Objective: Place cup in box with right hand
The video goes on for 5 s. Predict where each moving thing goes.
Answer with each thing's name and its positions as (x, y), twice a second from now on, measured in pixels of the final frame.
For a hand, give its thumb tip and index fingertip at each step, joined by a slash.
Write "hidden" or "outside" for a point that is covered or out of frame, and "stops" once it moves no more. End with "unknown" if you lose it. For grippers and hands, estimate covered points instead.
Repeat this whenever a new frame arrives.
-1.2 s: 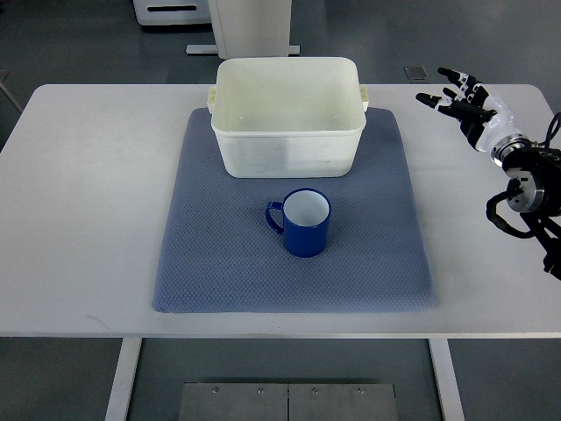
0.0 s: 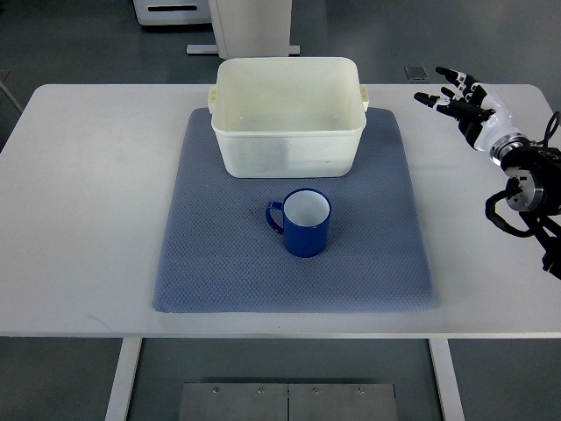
right robot hand: (415, 96)/(437, 68) (418, 95)/(439, 67) (423, 84)/(446, 58) (409, 74)/(429, 43) (382, 68)/(396, 30) (334, 97)/(334, 42) (298, 160)/(276, 84) (292, 196)/(268, 124) (298, 215)/(276, 147) (302, 228)/(282, 162) (304, 241)/(285, 176)

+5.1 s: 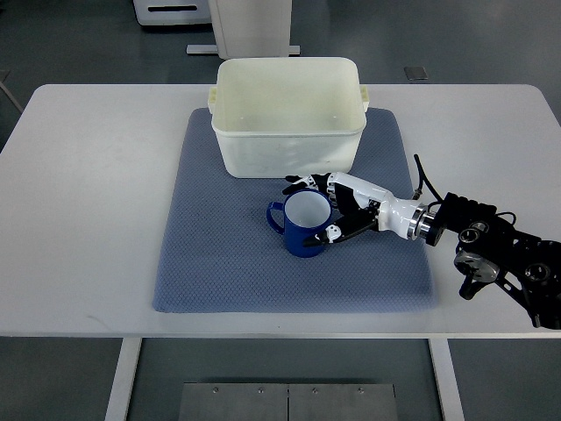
blue mug: (304, 223) (305, 223) (300, 213) (311, 164) (334, 94) (338, 77) (336, 74) (322, 77) (311, 103) (301, 135) (290, 129)
right robot hand: (304, 243)/(286, 178) (302, 248)/(291, 187) (295, 234)/(295, 183) (303, 182)/(313, 134) (324, 112)/(342, 61) (324, 91)/(344, 47) (318, 83)/(338, 48) (303, 86)/(325, 52) (295, 92)/(311, 54) (295, 94)/(305, 48) (323, 67)/(338, 22)

